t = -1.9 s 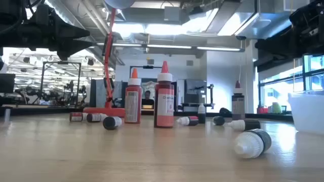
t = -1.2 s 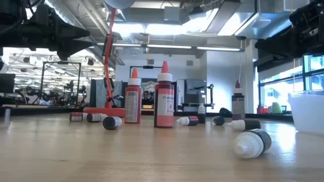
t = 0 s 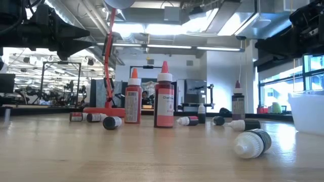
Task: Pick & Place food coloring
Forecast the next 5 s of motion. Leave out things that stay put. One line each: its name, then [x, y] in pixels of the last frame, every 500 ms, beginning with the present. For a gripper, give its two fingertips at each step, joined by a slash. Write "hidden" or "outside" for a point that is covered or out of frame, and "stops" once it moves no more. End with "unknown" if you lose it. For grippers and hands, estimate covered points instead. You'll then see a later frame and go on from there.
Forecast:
robot's right gripper: [255, 45]/[255, 45] [255, 45]/[255, 45] [255, 45]/[255, 45] [255, 45]/[255, 45] [254, 37]/[254, 37] [256, 33]/[252, 38] [256, 31]/[252, 42] [245, 29]/[247, 37] [231, 52]/[237, 56] [231, 80]/[236, 81] [235, 92]/[239, 92]

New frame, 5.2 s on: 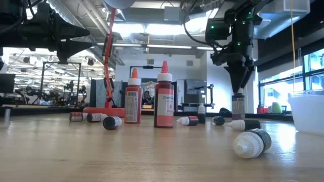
tall purple food coloring bottle: [238, 104] [239, 101] [267, 68] [295, 46] hidden hidden hidden hidden hidden hidden hidden
robot's right gripper: [235, 92]/[238, 92] [236, 88]/[238, 88] [254, 53]/[255, 55] [322, 25]/[322, 28] outside outside outside outside outside [307, 52]/[310, 56] [234, 5]/[226, 21]

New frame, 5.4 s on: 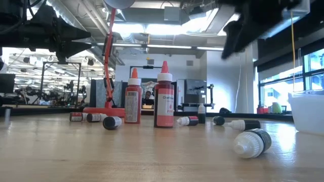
small black bottle with white cap: [244, 125] [244, 125] [244, 125] [244, 125] [245, 119] [248, 108] [298, 56] hidden hidden hidden hidden
robot's right gripper: [234, 57]/[224, 62] [254, 118]/[242, 115] [246, 121]/[238, 120] [245, 122]/[239, 120] [247, 133]/[241, 130] [249, 117]/[245, 116] [292, 61]/[286, 63] outside outside outside outside

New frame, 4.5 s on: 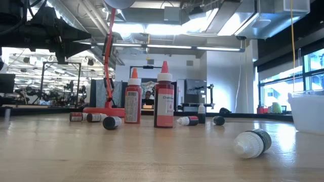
small dark green bottle with white cap: [218, 121] [218, 121] [218, 121] [218, 121] [218, 121] [218, 121] [218, 121] [218, 121] [219, 121] [221, 120] [226, 107]
robot's right gripper: outside outside outside [283, 44]/[274, 45] [238, 50]/[221, 52] [242, 49]/[211, 55] [222, 82]/[214, 81] [210, 102]/[217, 102] [215, 123]/[222, 121] [221, 123]/[223, 122] [236, 113]/[237, 111]

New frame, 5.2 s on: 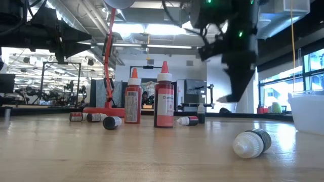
small dark green bottle with white cap: [228, 99] [290, 62] hidden hidden hidden hidden hidden hidden hidden hidden hidden
robot's right gripper: [237, 100]/[237, 99] [313, 60]/[308, 62] outside outside outside outside [274, 42]/[264, 42] [203, 52]/[193, 49] [195, 93]/[191, 90] [201, 108]/[197, 106] [199, 108]/[197, 108]

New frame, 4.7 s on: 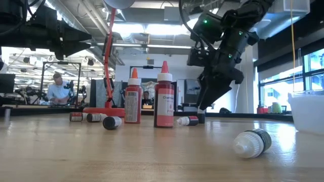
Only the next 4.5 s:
small dark bottle with white cap: [201, 114] [201, 114] [205, 112] [241, 73] hidden hidden hidden hidden hidden hidden
robot's right gripper: [200, 108]/[197, 107] [200, 113]/[198, 112] [199, 113]/[198, 113] [227, 75]/[225, 77] outside outside outside outside outside/[314, 36] [243, 30]/[235, 37]

